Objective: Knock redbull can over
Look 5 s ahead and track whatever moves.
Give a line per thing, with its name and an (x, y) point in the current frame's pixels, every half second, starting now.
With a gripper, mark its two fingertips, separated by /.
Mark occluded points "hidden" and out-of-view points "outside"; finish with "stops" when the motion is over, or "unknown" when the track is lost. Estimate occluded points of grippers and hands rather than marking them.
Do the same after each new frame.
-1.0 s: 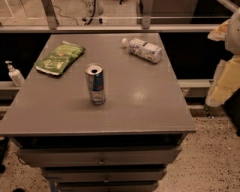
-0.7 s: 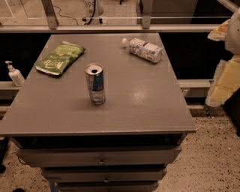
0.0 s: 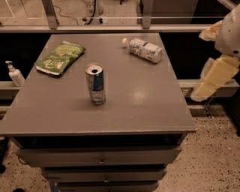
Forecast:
blue and silver Red Bull can: (96, 84) (96, 84) (96, 84) (96, 84) (96, 84) (95, 85) (94, 86) (108, 86) (129, 82) (139, 74) (139, 74)
robot gripper with yellow fingers: (195, 98)/(201, 36) (166, 91)/(178, 40) (136, 87)/(154, 45) (112, 92)/(132, 53) (93, 99)/(116, 60) (86, 96)/(103, 69) (87, 91)/(96, 77) (100, 90)/(109, 75) (123, 88)/(130, 71) (133, 81)/(138, 65) (135, 82)/(135, 66)

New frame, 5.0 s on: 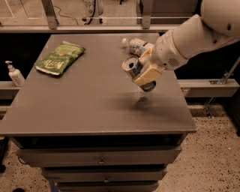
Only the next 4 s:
blue and silver Red Bull can: (139, 74) (137, 83) (132, 95) (126, 105) (120, 111) (114, 110) (114, 110) (113, 109) (111, 107)
robot gripper with yellow fingers: (135, 82)/(135, 66) (134, 93)/(131, 75) (131, 106)/(125, 87) (127, 116)/(118, 95) (126, 123)/(110, 96) (134, 132)/(104, 86) (138, 134)/(108, 79) (157, 130)/(141, 74) (177, 126)/(174, 70)

